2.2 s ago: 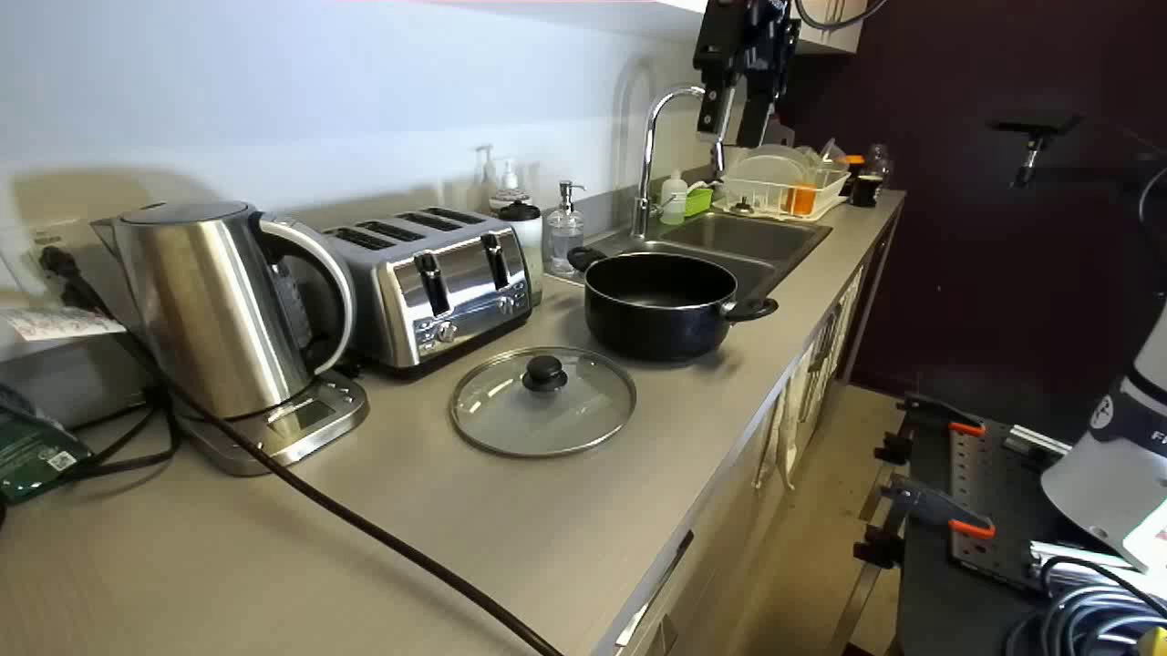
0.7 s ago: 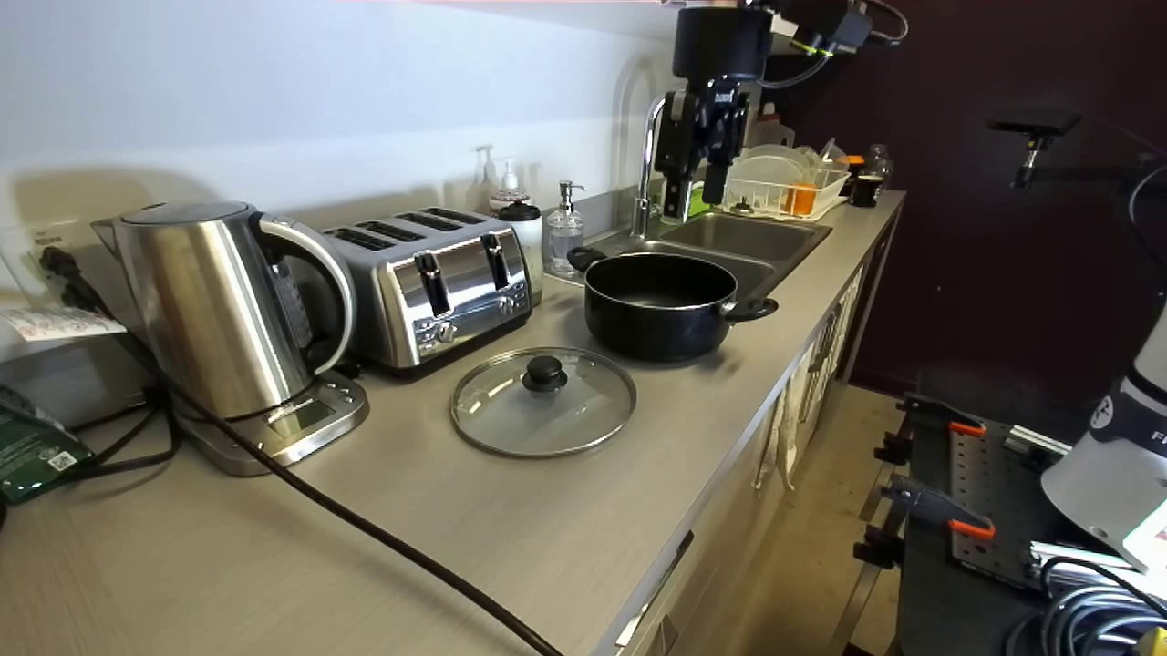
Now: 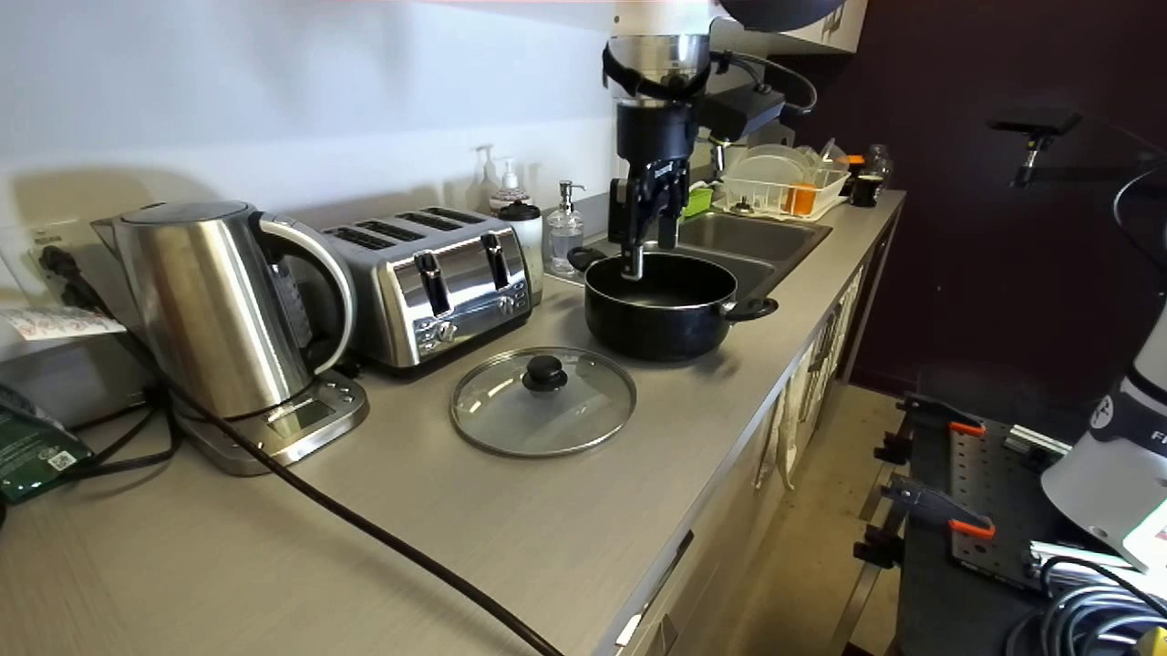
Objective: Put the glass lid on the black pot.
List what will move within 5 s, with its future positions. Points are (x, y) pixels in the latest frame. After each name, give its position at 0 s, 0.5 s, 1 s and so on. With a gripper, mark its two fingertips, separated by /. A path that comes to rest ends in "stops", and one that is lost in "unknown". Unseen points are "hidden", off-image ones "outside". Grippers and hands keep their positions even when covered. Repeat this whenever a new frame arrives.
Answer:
glass lid with black knob: (543, 399) (543, 399) (543, 399) (543, 399) (543, 399) (543, 399) (544, 399) (547, 398) (557, 394) (572, 377) (588, 326)
black robot gripper: (633, 277)/(667, 248) (597, 301)/(633, 272) (578, 328)/(618, 297) (569, 347)/(610, 318) (549, 366)/(589, 334) (532, 382)/(571, 348) (530, 385)/(563, 357) (537, 381)/(556, 367) (549, 376)/(567, 361) (567, 356)/(583, 342) (586, 303)/(602, 292)

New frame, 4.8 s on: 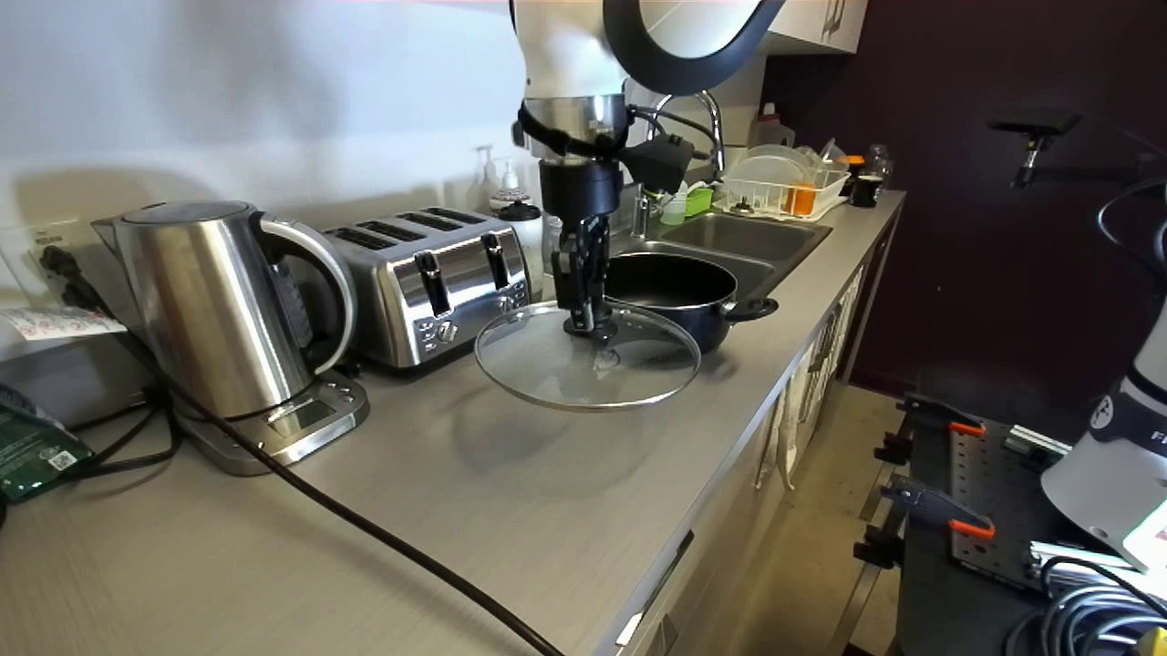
glass lid with black knob: (587, 352) (591, 288) (610, 264) (630, 241) (642, 243) (641, 256) (646, 263) (652, 266) (655, 269) stops
black robot gripper: (583, 328)/(598, 315) (589, 265)/(607, 257) (606, 241)/(626, 236) (624, 221)/(645, 217) (633, 225)/(657, 223) (629, 239)/(654, 237) (633, 247)/(661, 245) (639, 249)/(666, 247) (642, 253)/(669, 250) stops

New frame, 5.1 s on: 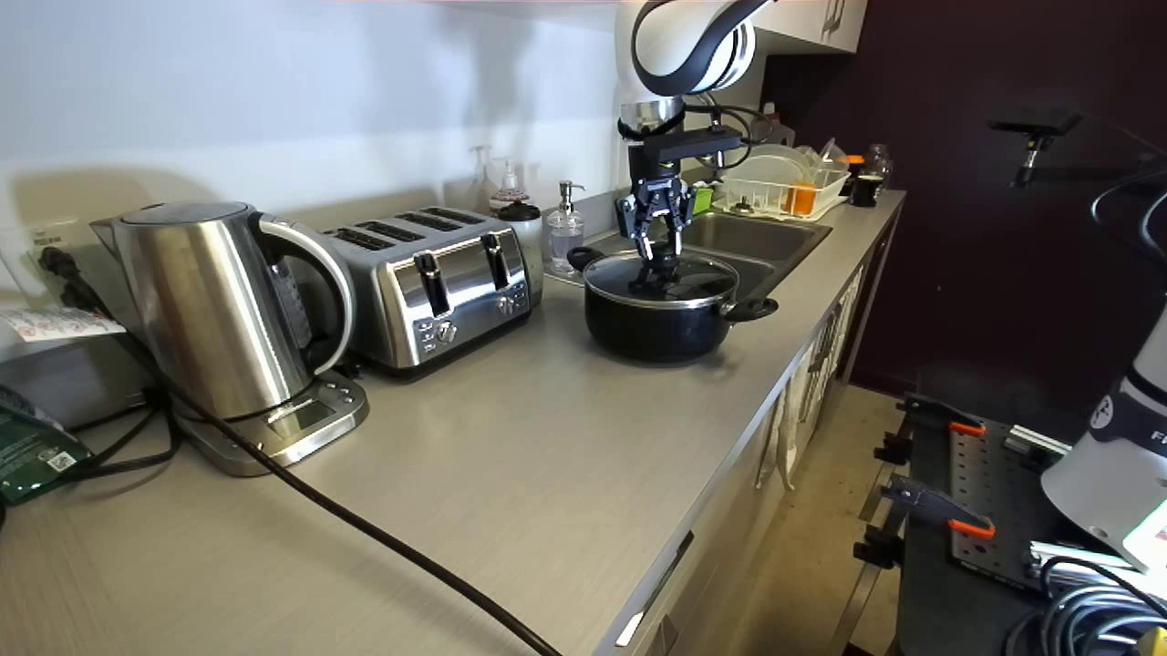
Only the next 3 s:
black robot gripper: (647, 261)/(675, 257) (647, 261)/(675, 257) (645, 261)/(673, 257) (641, 261)/(674, 256) (633, 261)/(680, 250) (652, 252)/(694, 242) (670, 243)/(708, 234)

